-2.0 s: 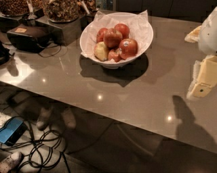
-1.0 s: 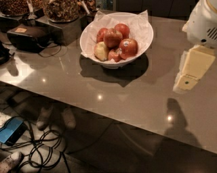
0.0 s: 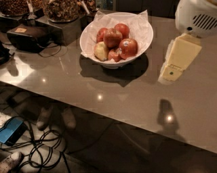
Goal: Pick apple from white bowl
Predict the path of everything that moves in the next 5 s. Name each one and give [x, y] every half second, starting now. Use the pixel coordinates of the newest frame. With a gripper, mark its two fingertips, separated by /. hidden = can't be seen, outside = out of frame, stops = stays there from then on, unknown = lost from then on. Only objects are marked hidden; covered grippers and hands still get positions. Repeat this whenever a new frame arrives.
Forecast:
robot gripper with yellow fingers: [163, 82]/[180, 24] [149, 69]/[168, 14] [143, 65]/[163, 11] [138, 63]/[158, 11] [124, 60]/[144, 8] [116, 55]/[138, 9] [108, 47]/[132, 9] [112, 43]/[138, 17] [117, 42]/[143, 21] [122, 50]/[145, 30] [124, 56]/[144, 38]

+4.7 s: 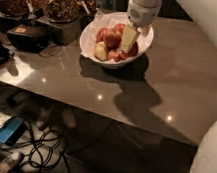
red apple with sticker: [129, 49] [129, 49] [129, 49] [128, 49] [128, 49] [124, 49] [119, 51] [112, 52] [104, 52] [100, 51] [100, 51]
robot gripper with yellow fingers: [124, 52]/[144, 35] [124, 57]/[145, 40] [121, 61]/[144, 41] [119, 64]/[142, 43] [122, 63]/[138, 47] [123, 63]/[136, 49] [121, 61]/[133, 50] [123, 56]/[130, 50] [127, 52]/[130, 49] [127, 52]/[131, 47] [119, 57]/[136, 37]

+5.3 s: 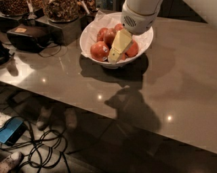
robot gripper with yellow fingers: [112, 62]/[141, 29] [108, 54]/[141, 22] [99, 38]/[140, 14] [97, 34]/[139, 12] [99, 30]/[133, 15] [101, 26]/[128, 18] [101, 27]/[129, 20] [103, 32]/[129, 25] [103, 36]/[128, 29] [103, 39]/[127, 32] [101, 41]/[125, 35]

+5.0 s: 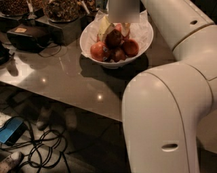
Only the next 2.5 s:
dark red apple: [113, 38] [113, 38] [113, 38] [112, 36] [108, 29] [103, 22]
robot gripper with yellow fingers: [101, 41]/[125, 35] [102, 42]/[123, 37] [103, 42]/[123, 38] [101, 39]/[121, 35] [97, 33]/[117, 27] [91, 27]/[112, 19]

